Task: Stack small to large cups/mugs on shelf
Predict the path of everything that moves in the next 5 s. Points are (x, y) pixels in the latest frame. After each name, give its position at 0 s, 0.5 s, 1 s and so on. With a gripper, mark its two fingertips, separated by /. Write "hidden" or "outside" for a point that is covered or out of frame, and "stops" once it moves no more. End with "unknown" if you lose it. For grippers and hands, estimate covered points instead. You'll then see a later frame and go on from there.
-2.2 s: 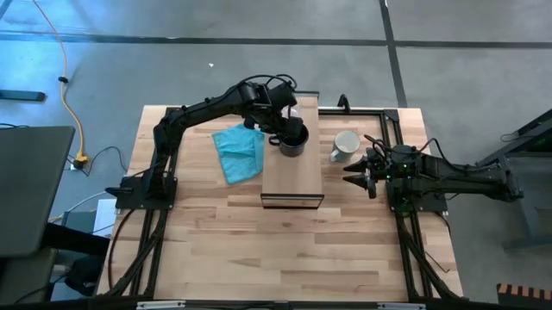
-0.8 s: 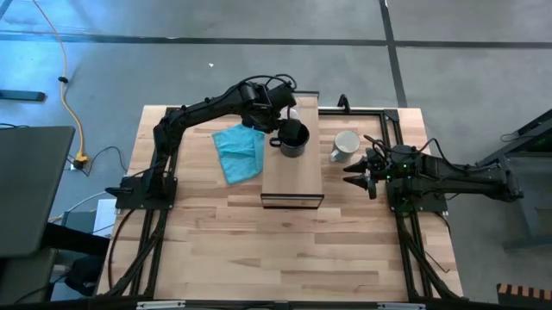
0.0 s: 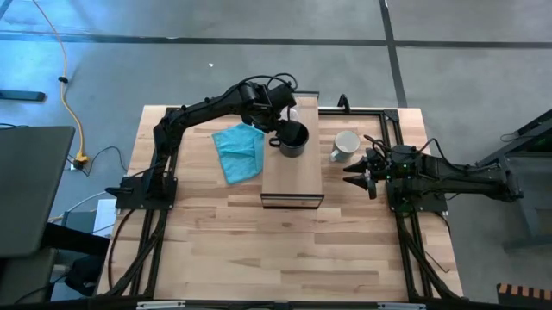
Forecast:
robot's left gripper: (274, 130)/(283, 134) (274, 130)/(283, 134) (274, 130)/(284, 134) (274, 130)/(284, 134) (271, 131)/(281, 135) (276, 128)/(286, 131) (277, 109)/(287, 114) (262, 89)/(269, 97) (259, 91)/(264, 102) (256, 91)/(261, 102) (247, 91)/(249, 105)
robot's right gripper: (342, 179)/(343, 171) (342, 179)/(343, 171) (342, 179)/(343, 171) (342, 179)/(343, 171) (342, 179)/(343, 171) (342, 179)/(343, 171) (342, 179)/(343, 171) (341, 173)/(341, 167) (342, 158)/(343, 151) (375, 122)/(382, 115) (401, 106)/(408, 99)

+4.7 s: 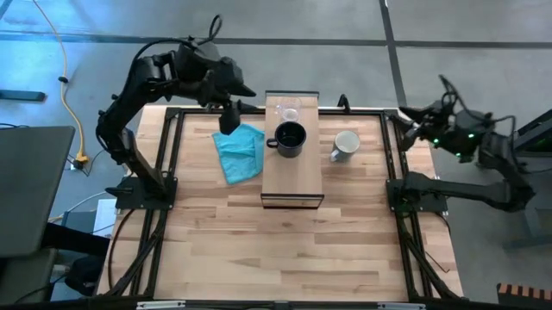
robot's left gripper: (256, 95)/(258, 108) (239, 93)/(240, 106) (235, 105)/(235, 119) (230, 117)/(231, 130) (226, 133)/(226, 144) (228, 141)/(228, 151) (220, 147)/(220, 156) (218, 156)/(218, 164) (215, 158)/(214, 166) stops
robot's right gripper: (388, 115)/(396, 108) (401, 110)/(408, 103) (397, 118)/(404, 111) (397, 120)/(403, 112) (396, 127)/(401, 120) (387, 138)/(395, 135) (371, 138)/(380, 137) (362, 135)/(372, 135) (357, 135)/(364, 134) stops

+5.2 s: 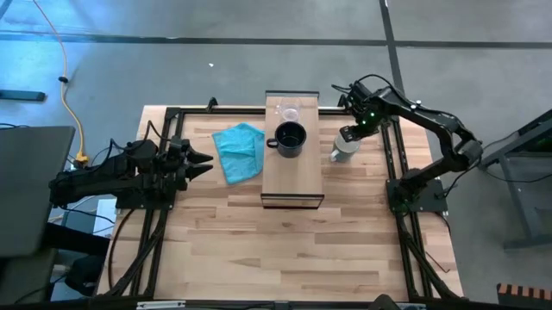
teal and white mug: (345, 146) (345, 146) (345, 146) (345, 146) (345, 146) (346, 146) (348, 146) (352, 148) (354, 149) (355, 148) (359, 138)
robot's right gripper: (353, 141)/(360, 138) (352, 138)/(359, 136) (353, 138)/(359, 136) (355, 138)/(359, 137) (355, 138)/(358, 137) (357, 139)/(357, 139) (360, 140)/(360, 140) (367, 141)/(367, 141) (369, 143)/(369, 143) (371, 143)/(371, 143) (376, 133)/(376, 133)

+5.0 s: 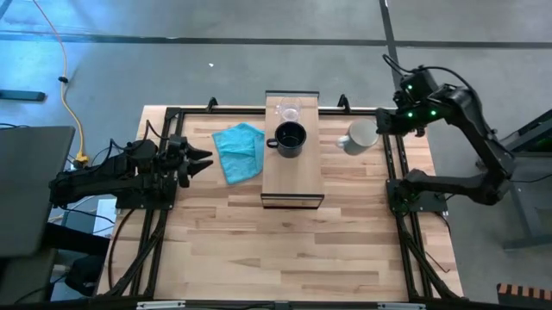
teal and white mug: (359, 137) (346, 144) (333, 152) (319, 160) (306, 165) (293, 170) (290, 172) (287, 176) (278, 171) (268, 160) (268, 161)
robot's left gripper: (213, 154)/(214, 161) (212, 150)/(214, 157) (212, 150)/(214, 157) (212, 149)/(214, 157) (212, 149)/(214, 157) (212, 149)/(214, 157) (212, 149)/(214, 157) (212, 149)/(214, 157) (216, 143)/(219, 150) (242, 151)/(245, 156) (244, 149)/(248, 154)
robot's right gripper: (377, 133)/(377, 133) (371, 141)/(371, 141) (350, 143)/(350, 143) (336, 151)/(336, 151) (324, 158)/(324, 158) (311, 164)/(311, 164) (307, 166)/(307, 166) (301, 167)/(301, 167) (312, 171)/(312, 171) stops

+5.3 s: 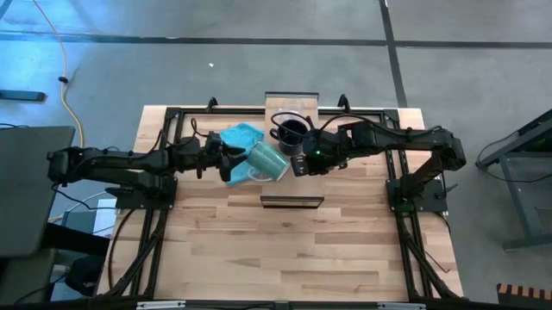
robot's left gripper: (246, 150)/(249, 156) (248, 158)/(249, 164) (248, 161)/(248, 167) (246, 160)/(246, 166) (246, 158)/(246, 162) (239, 159)/(240, 164) (242, 159)/(243, 163) (250, 159)/(250, 164) (261, 161)/(261, 166) (264, 162)/(264, 162) (264, 168)/(264, 168)
robot's right gripper: (304, 172)/(304, 172) (301, 172)/(301, 172) (300, 168)/(300, 168) (301, 166)/(301, 166) (301, 167)/(304, 165) (295, 166)/(300, 164) (291, 160)/(296, 158) (292, 161)/(296, 159) (302, 156)/(307, 154) (320, 144)/(324, 142) (322, 144)/(327, 142)

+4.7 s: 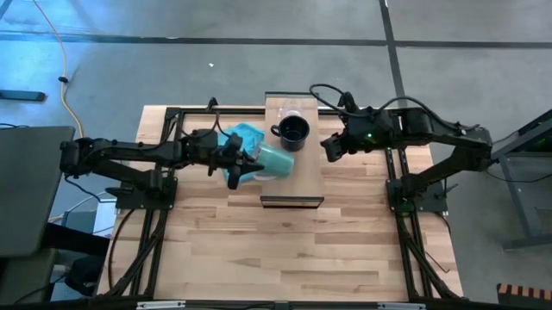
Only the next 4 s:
teal and white mug: (273, 162) (273, 166) (273, 165) (275, 165) (279, 168) (283, 171) (285, 169) stops
robot's left gripper: (265, 166)/(265, 166) (264, 170)/(264, 171) (261, 169)/(261, 169) (272, 173)/(272, 174) (279, 173)/(279, 174) (279, 178)/(279, 178) (282, 176)/(282, 176) (284, 177)/(284, 177) (285, 180)/(285, 180)
robot's right gripper: (322, 144)/(326, 142) (323, 144)/(328, 142) (328, 146)/(332, 143) (337, 145)/(342, 142) (356, 140)/(361, 137) (361, 137)/(366, 134) (363, 145)/(369, 142) (360, 149)/(365, 147) (359, 149)/(364, 147)

